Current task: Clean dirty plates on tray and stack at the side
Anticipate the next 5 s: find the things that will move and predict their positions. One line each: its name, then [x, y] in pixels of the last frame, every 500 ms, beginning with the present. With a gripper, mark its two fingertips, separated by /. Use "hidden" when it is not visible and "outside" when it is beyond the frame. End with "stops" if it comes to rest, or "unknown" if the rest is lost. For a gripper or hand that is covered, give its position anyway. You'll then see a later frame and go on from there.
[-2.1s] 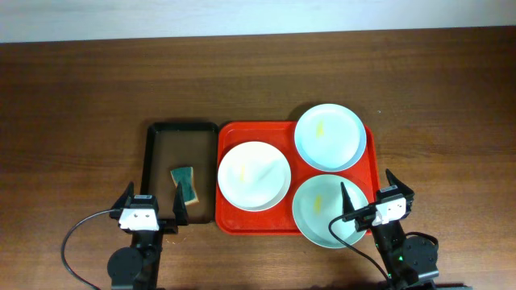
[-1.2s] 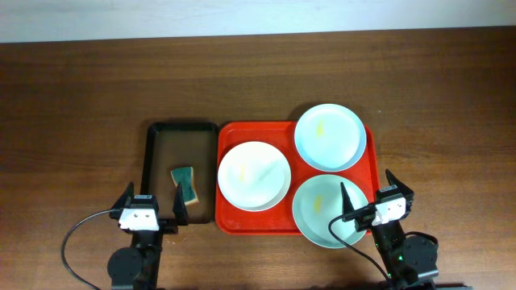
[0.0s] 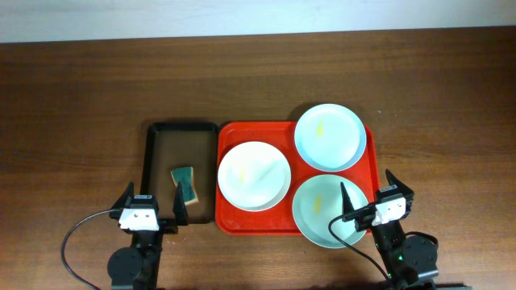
robot's left gripper: [134, 182]/[178, 183] [134, 182]/[178, 183] [134, 183]/[178, 184] [137, 182]/[181, 184] [140, 177]/[188, 193] [157, 174]/[199, 179] [178, 176]/[178, 176] [172, 179]/[182, 178] stops
robot's right gripper: [344, 183]/[385, 171] [344, 183]/[385, 171] [344, 183]/[385, 171] [341, 184]/[382, 172] [352, 194]/[391, 178] [344, 151]/[386, 146] [326, 155]/[327, 155] [302, 153]/[323, 156] [288, 154]/[312, 155] [288, 159]/[303, 160] [282, 168]/[296, 169]

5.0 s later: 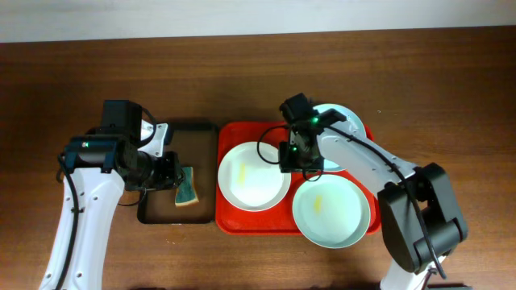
robot's left gripper: [171, 179]/[184, 177] [171, 179]/[184, 177] [171, 179]/[184, 177] [171, 179]/[184, 177] [173, 177]/[185, 175] [181, 182]/[191, 180] [181, 188]/[188, 186] [188, 188]/[188, 188] [184, 169]/[184, 169] [188, 172]/[188, 172] [191, 186]/[191, 186]
robot's right gripper: [282, 168]/[296, 169] [287, 172]/[289, 172] [285, 171]/[291, 172] [287, 174]/[290, 174] stops

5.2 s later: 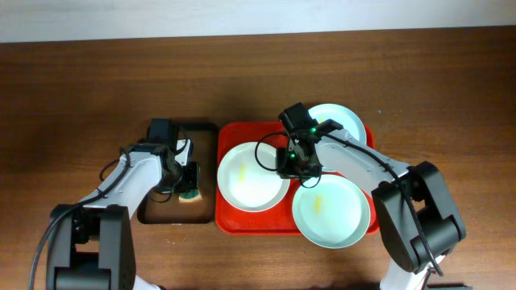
green and yellow sponge: [189, 184] [187, 180] [185, 176] [185, 174] [181, 165] [176, 159] [204, 163] [225, 161] [232, 162] [236, 166] [239, 168]
robot's left gripper: [191, 186]/[191, 186] [186, 171]/[186, 171] [186, 172]/[186, 172] [186, 172]/[186, 172] [183, 171]/[183, 171] [177, 159]/[177, 159] [209, 164]/[209, 164] [223, 158]/[223, 158] [240, 156]/[240, 156] [239, 166]/[239, 166] [250, 176]/[250, 176]

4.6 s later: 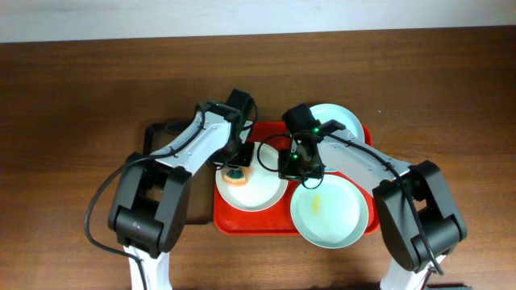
green and yellow sponge: [236, 168] [240, 168] [237, 166] [249, 173] [244, 172] [238, 170] [240, 170] [249, 178] [246, 174] [219, 171] [192, 183]
robot's left gripper: [239, 168]/[239, 168] [251, 171]/[251, 171] [237, 162]/[237, 162] [253, 175]/[253, 175] [240, 156]/[240, 156] [254, 179]/[254, 179] [243, 166]/[243, 166] [253, 183]/[253, 183] [246, 173]/[246, 173] [228, 169]/[228, 169] [188, 181]/[188, 181]

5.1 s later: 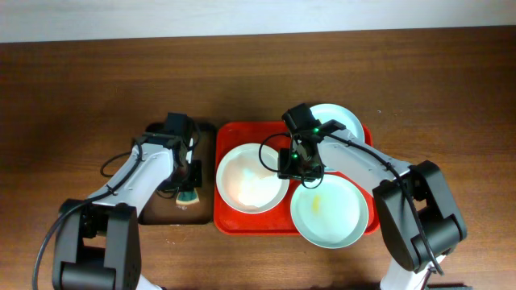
white plate: [252, 179] [252, 179] [253, 175] [256, 166] [232, 133] [202, 128] [179, 104] [171, 83] [205, 97] [239, 111] [324, 122]
robot's left gripper: [185, 187]/[190, 186] [116, 152]/[158, 137] [111, 159]/[155, 143] stops
robot's right gripper: [279, 175]/[293, 177] [279, 175]/[292, 176] [286, 176]/[286, 176] [292, 166]/[292, 166] [269, 139]/[269, 139] [239, 132]/[239, 132] [210, 93]/[210, 92] [196, 64]/[197, 64] [197, 64]/[197, 64] [241, 124]/[241, 123] [363, 128]/[363, 128]

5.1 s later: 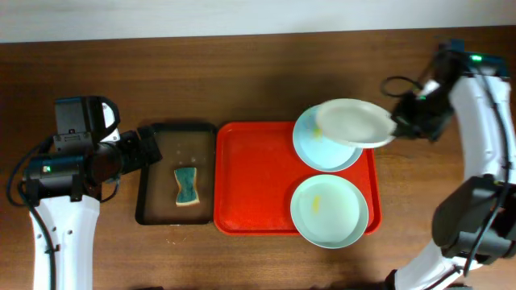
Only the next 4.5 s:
white plate: [356, 123] [423, 168] [414, 173] stops
pale green plate: [329, 211] [329, 211] [329, 211] [329, 211] [302, 201] [275, 191] [264, 187] stops
robot's right gripper: [394, 136]/[394, 136] [455, 190]/[455, 190] [434, 200]/[438, 204] [390, 186]/[404, 195] [357, 218]/[366, 221] [329, 211]/[329, 211] [300, 190]/[302, 190] [295, 189]/[310, 191] [298, 191]/[298, 191] [280, 179]/[315, 181]

